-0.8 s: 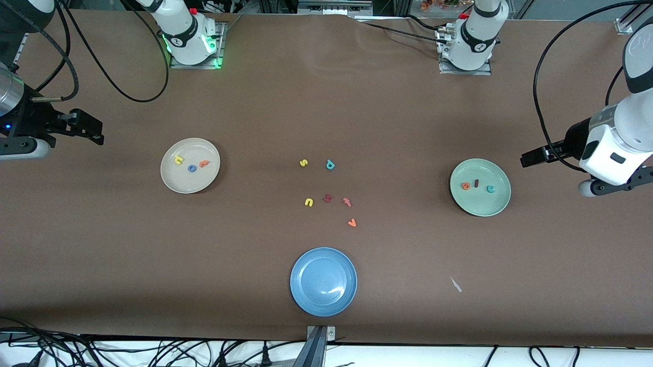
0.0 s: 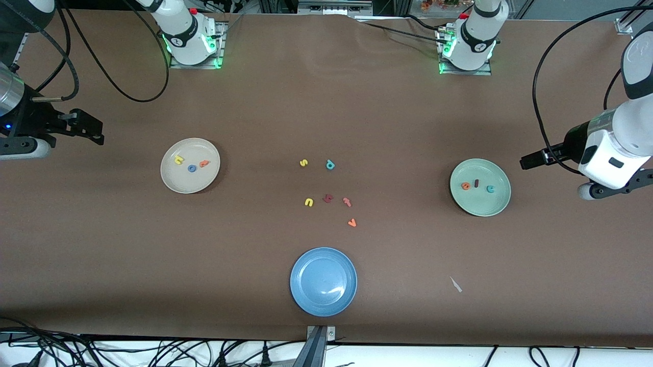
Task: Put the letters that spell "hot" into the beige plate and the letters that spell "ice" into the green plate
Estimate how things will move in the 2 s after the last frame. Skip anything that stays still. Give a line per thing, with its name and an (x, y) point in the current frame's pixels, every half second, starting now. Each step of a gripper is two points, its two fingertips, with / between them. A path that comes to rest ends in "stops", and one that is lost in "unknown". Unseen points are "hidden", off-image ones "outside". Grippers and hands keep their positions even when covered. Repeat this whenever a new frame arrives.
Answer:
robot's left gripper: (522, 164)/(558, 154) (522, 163)/(559, 156) (524, 160)/(562, 159) (531, 161)/(571, 159) (530, 161)/(570, 159)

